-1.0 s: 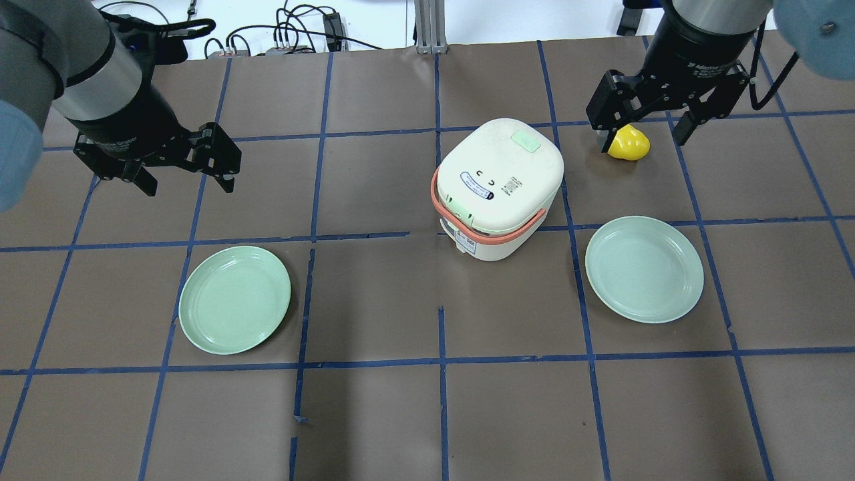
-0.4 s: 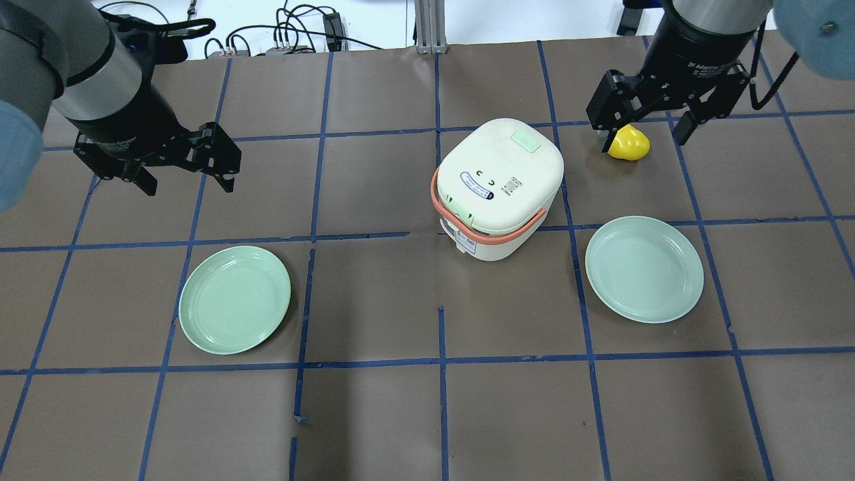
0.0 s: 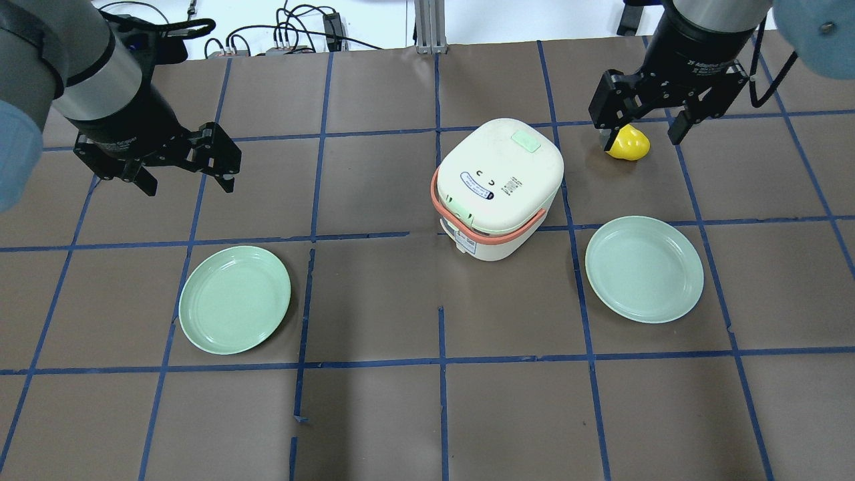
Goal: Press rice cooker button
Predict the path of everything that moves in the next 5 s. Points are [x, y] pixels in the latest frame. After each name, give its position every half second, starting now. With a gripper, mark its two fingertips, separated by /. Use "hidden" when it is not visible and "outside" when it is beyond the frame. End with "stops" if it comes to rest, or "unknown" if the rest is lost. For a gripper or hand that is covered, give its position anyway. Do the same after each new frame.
robot's right gripper: [605, 144]/[671, 138] [620, 135]/[636, 134] [595, 137]/[595, 137] [559, 135]/[559, 135] [538, 132]/[538, 132] [533, 136]/[534, 136] [525, 139]/[525, 139] stops

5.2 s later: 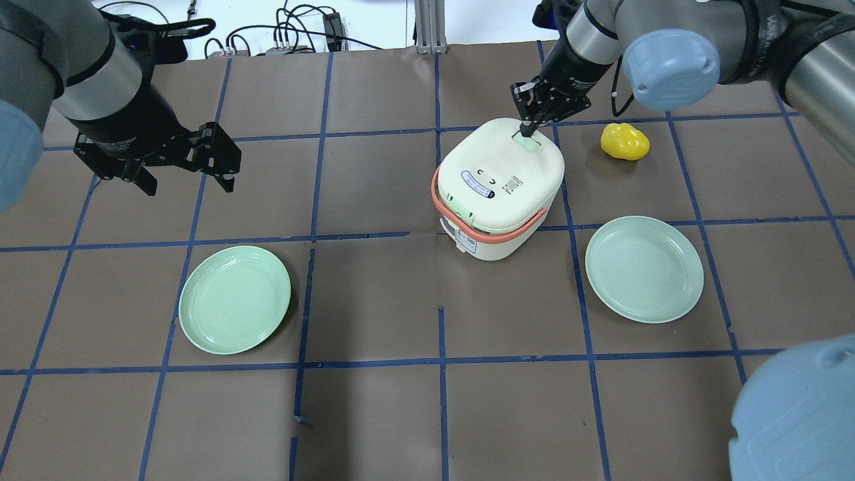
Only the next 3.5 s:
robot's right gripper: [525, 132]/[525, 132] [527, 122]/[530, 122] [528, 110]/[551, 111] [554, 97]/[614, 93] [593, 104]/[662, 96] [615, 117]/[689, 108] [610, 139]/[682, 131] [606, 147]/[677, 139]

